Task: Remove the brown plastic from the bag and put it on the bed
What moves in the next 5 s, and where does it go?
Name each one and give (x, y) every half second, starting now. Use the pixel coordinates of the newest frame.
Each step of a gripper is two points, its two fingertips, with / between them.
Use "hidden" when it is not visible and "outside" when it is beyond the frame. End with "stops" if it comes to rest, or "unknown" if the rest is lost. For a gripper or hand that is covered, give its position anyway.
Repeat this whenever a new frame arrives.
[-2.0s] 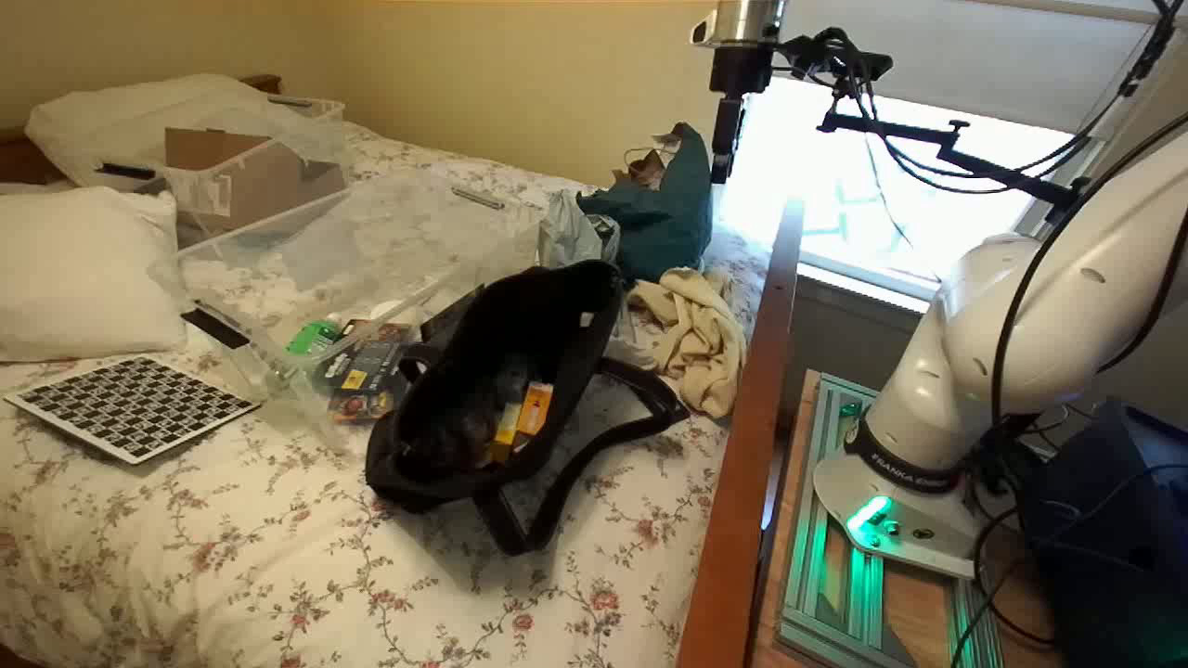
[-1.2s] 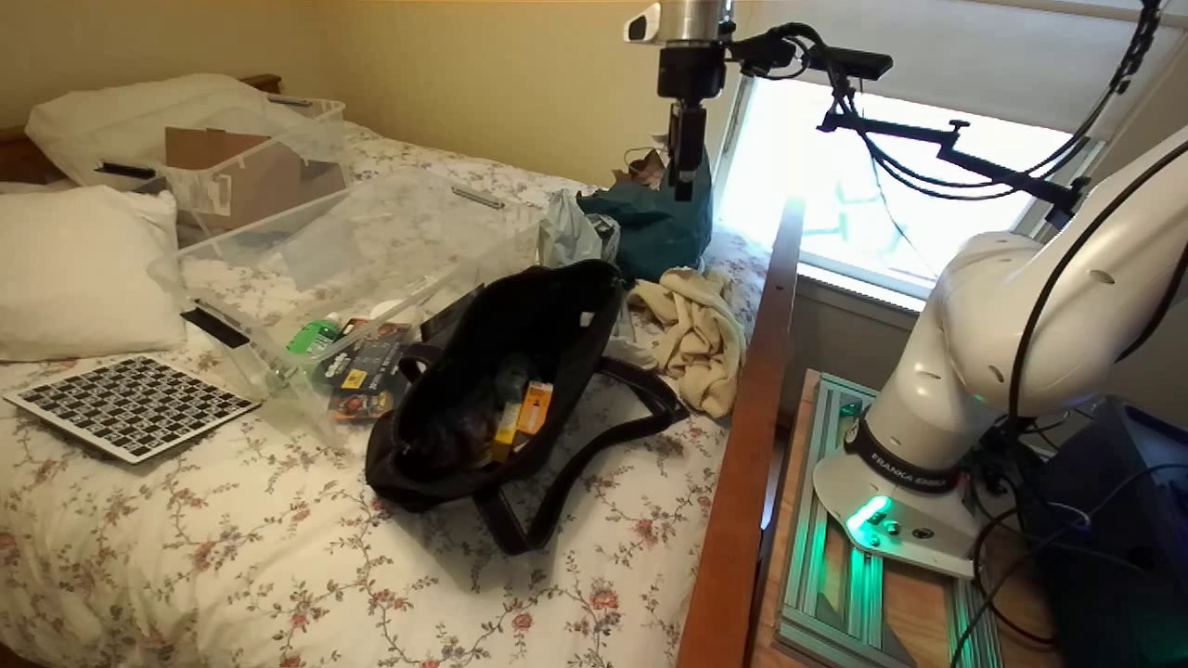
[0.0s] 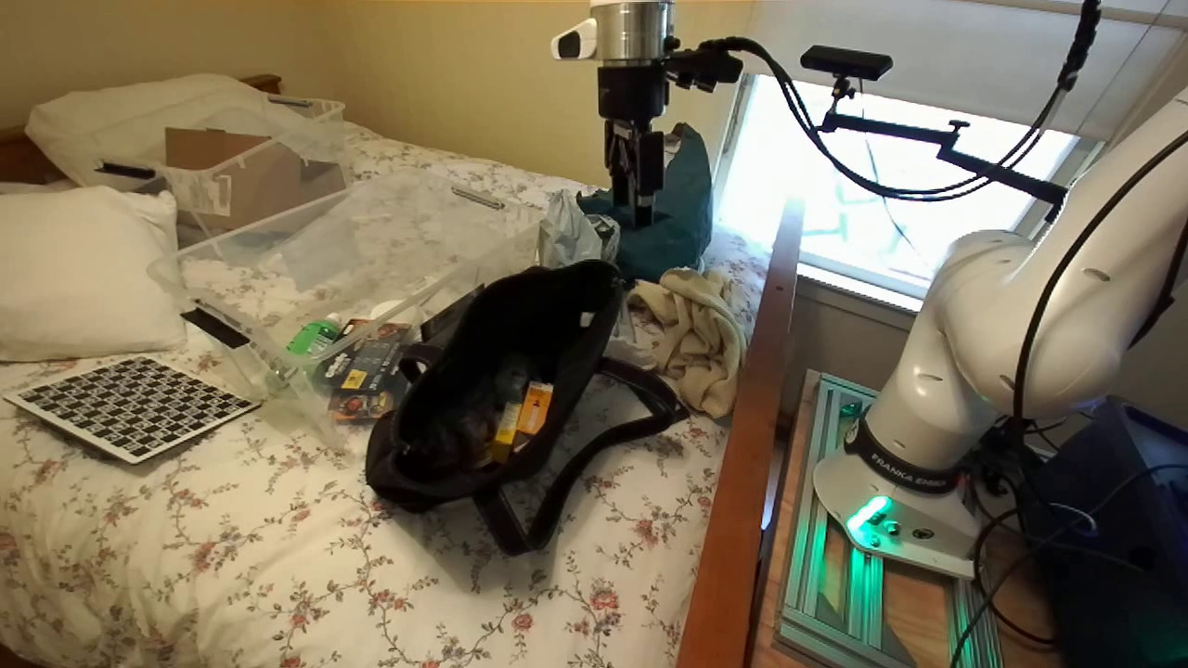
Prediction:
gripper: (622, 204)/(642, 223) (599, 200)/(597, 220) (583, 190)/(555, 207) (577, 192)/(545, 207) (576, 195)/(545, 211) (587, 254)/(564, 283) (569, 307)/(546, 340) (542, 351)/(516, 387) (526, 370)/(497, 408) (486, 420)/(450, 460) (468, 439)/(427, 478)

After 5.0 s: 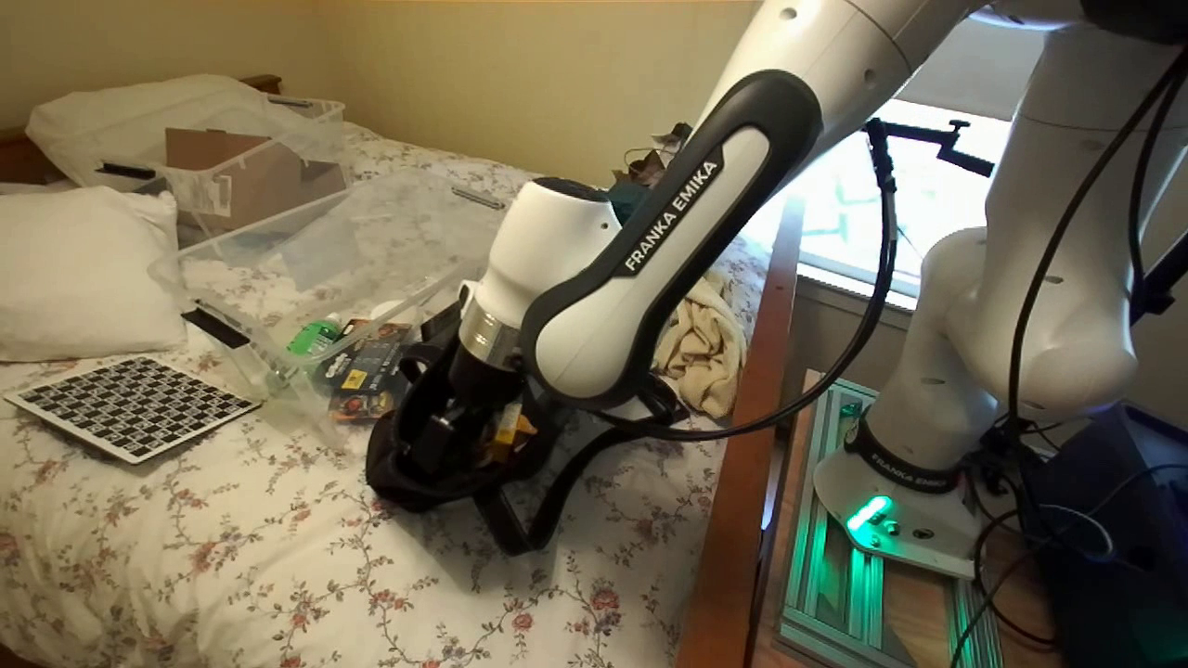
gripper: (468, 439)/(427, 478) (462, 445)/(420, 485) (433, 440)/(389, 478) (443, 410)/(402, 447) (439, 442)/(401, 486) (423, 449)/(384, 494) (405, 453)/(371, 495) (394, 464)/(381, 480) (401, 459)/(401, 459) (415, 451)/(415, 452) (422, 429)/(422, 429)

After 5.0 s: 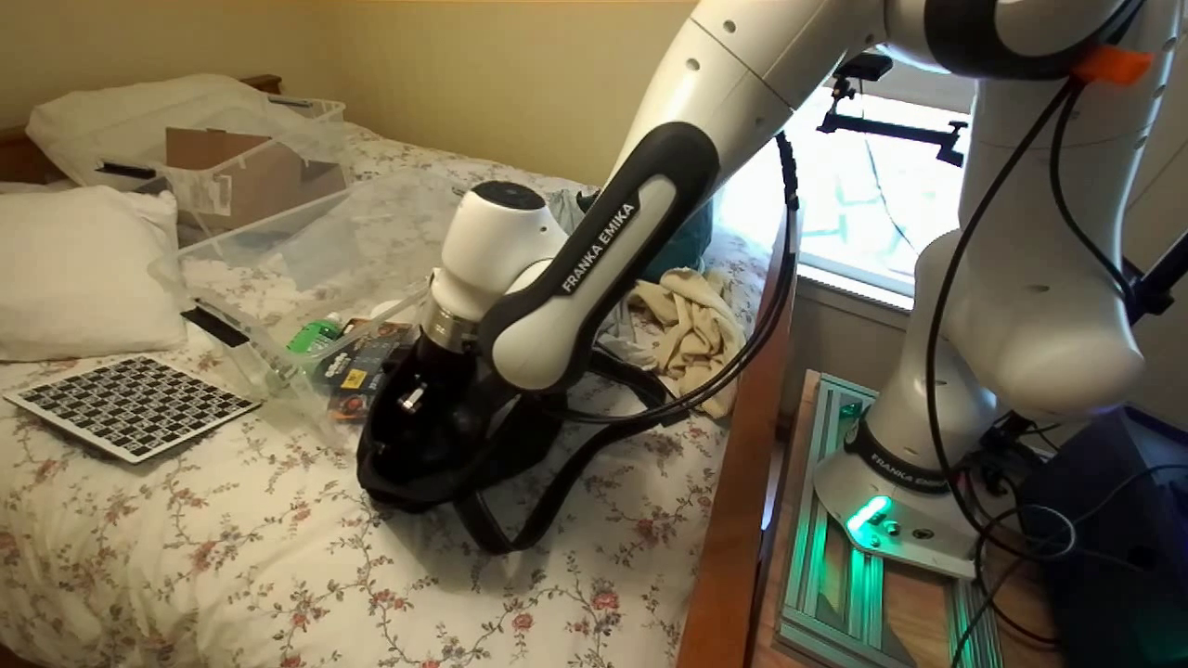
brown and clear plastic wrapper: (445, 443) (448, 438) (449, 432) (450, 423) (455, 414) (463, 401) (492, 393) (521, 386) (560, 387) (599, 392) (607, 456)
gripper: (422, 429)/(422, 429) (431, 428)/(431, 429) (451, 412)/(450, 412) (465, 395)/(465, 395) (478, 376)/(478, 377) (489, 357)/(489, 357) (525, 351)/(525, 351) (572, 345)/(572, 345) (622, 345)/(622, 345) (662, 344)/(663, 344) (651, 363)/(651, 363)

